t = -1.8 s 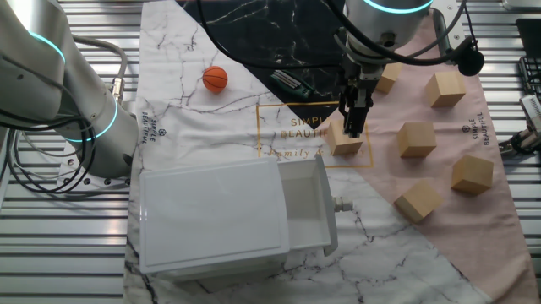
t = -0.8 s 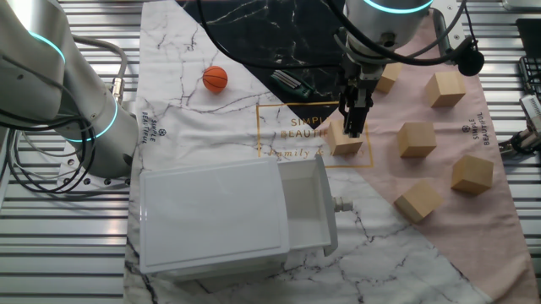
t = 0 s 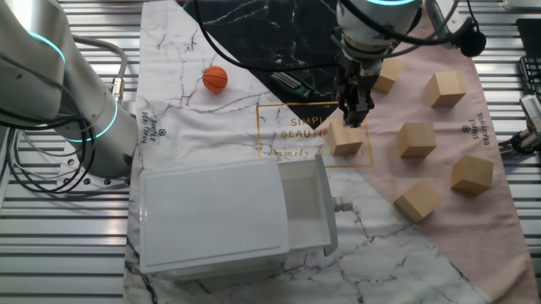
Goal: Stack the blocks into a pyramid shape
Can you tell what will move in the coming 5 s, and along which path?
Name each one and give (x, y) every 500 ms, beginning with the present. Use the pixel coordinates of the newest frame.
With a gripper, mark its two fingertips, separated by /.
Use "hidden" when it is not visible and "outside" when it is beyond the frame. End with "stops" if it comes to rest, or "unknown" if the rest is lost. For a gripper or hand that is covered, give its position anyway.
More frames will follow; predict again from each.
gripper: (341, 98)/(347, 126) (342, 107)/(346, 119) (344, 113)/(344, 113) (344, 113)/(344, 113) (344, 113)/(344, 113) (374, 136)/(374, 136) (417, 166)/(417, 166) (419, 179)/(419, 179) (426, 191)/(426, 191) (434, 192)/(434, 192) (433, 192)/(433, 192)

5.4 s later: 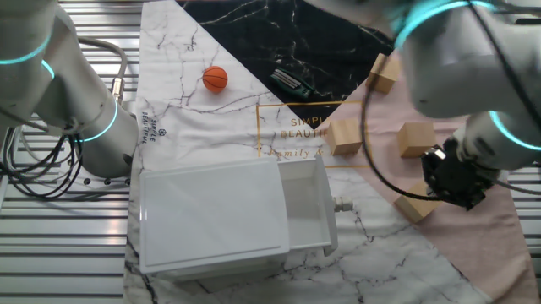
gripper: (428, 194)/(428, 194) (430, 195)/(430, 195) (420, 194)/(427, 202) (413, 182)/(438, 211) (409, 171)/(442, 210) (406, 173)/(439, 212) (405, 174)/(440, 212) (407, 172)/(440, 211) (409, 171)/(436, 213) stops

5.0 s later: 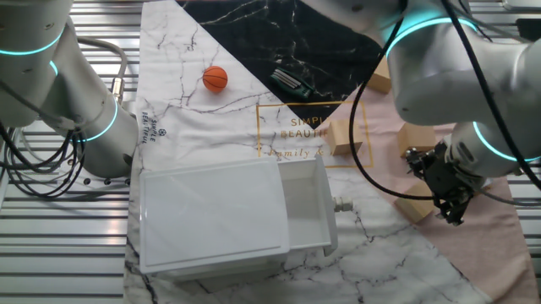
wooden cube: (418, 202) (418, 202) (418, 202) (418, 202) (418, 202) (418, 202) (418, 203) (418, 203) (419, 201) (423, 194) (426, 183)
gripper: (409, 174)/(437, 216) (410, 177)/(438, 217) (407, 179)/(437, 219) (404, 181)/(434, 220) (403, 184)/(432, 222) (404, 187)/(430, 220) (406, 190)/(426, 217) (407, 192)/(424, 215) (408, 191)/(427, 213) (409, 187)/(430, 207) (410, 178)/(435, 193)

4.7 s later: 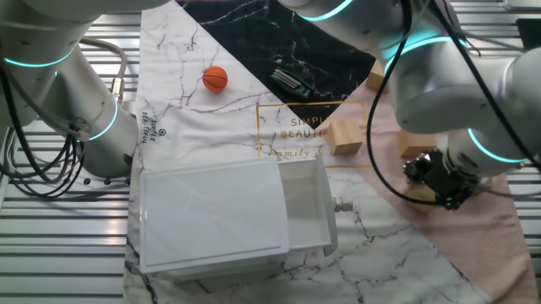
wooden cube: (425, 191) (426, 177) (422, 170) (418, 165) stops
gripper: (410, 184)/(432, 202) (411, 174)/(436, 188) (404, 169)/(432, 176) (400, 165)/(428, 169) (400, 166)/(427, 169) (401, 166)/(429, 170) stops

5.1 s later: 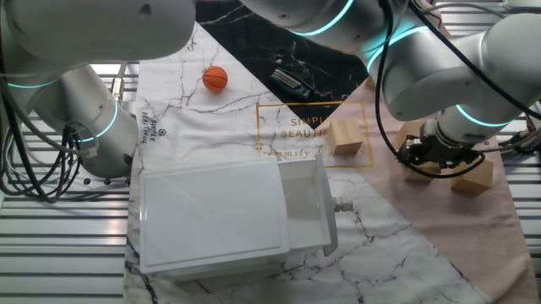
gripper: (405, 166)/(432, 169) (405, 166)/(432, 169) (405, 166)/(432, 169) (405, 166)/(432, 169) (401, 165)/(437, 169) (403, 164)/(439, 168) (408, 160)/(445, 164) (412, 158)/(450, 162) (429, 154)/(467, 160) (440, 155)/(477, 161) (450, 157)/(479, 161)

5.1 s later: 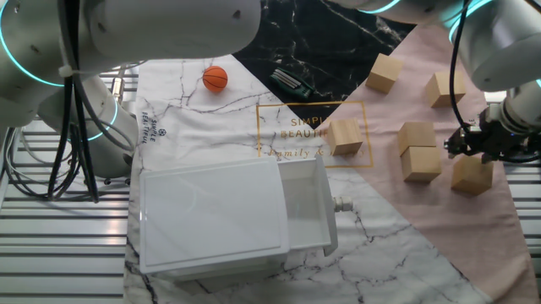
gripper: (451, 157)/(479, 162) (446, 158)/(483, 168) (446, 160)/(483, 170) (445, 161)/(483, 170) (445, 160)/(483, 171) (447, 157)/(483, 175) (448, 156)/(484, 173) (449, 156)/(485, 173) (450, 157)/(485, 174) (454, 157)/(490, 174) (455, 160)/(492, 176)

